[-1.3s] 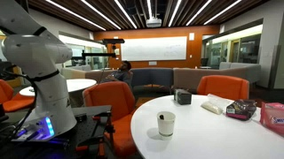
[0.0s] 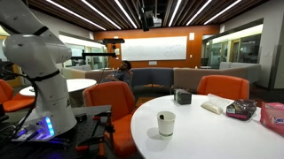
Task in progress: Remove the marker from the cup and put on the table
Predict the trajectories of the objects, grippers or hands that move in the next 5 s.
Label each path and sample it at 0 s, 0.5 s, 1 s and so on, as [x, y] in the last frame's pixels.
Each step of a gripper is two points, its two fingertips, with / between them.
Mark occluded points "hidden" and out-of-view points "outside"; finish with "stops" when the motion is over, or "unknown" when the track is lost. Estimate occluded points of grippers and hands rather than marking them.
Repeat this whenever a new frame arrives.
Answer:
gripper: [151, 27]/[147, 31] [159, 66]/[151, 65] [163, 89]/[151, 87] [165, 98]/[151, 94] [164, 101]/[151, 97] [173, 112]/[159, 107] [171, 116]/[165, 114] [169, 118]/[162, 115] [169, 122]/[162, 119] [166, 121]/[161, 119] [166, 120]/[163, 119]

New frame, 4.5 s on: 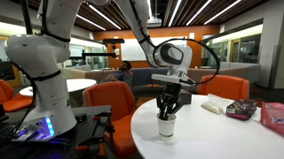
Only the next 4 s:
marker with black cap: [166, 126] [166, 125] [162, 115] [162, 105] [162, 101] [161, 105] [163, 110] [169, 113] [171, 114]
gripper: [166, 121]/[161, 119] [166, 120]/[163, 118] [162, 108]/[159, 107] [161, 97]/[158, 97] [161, 96]/[158, 96] [162, 102]/[159, 102] [164, 108]/[162, 108] [173, 113]/[165, 112] [177, 108]/[162, 108]

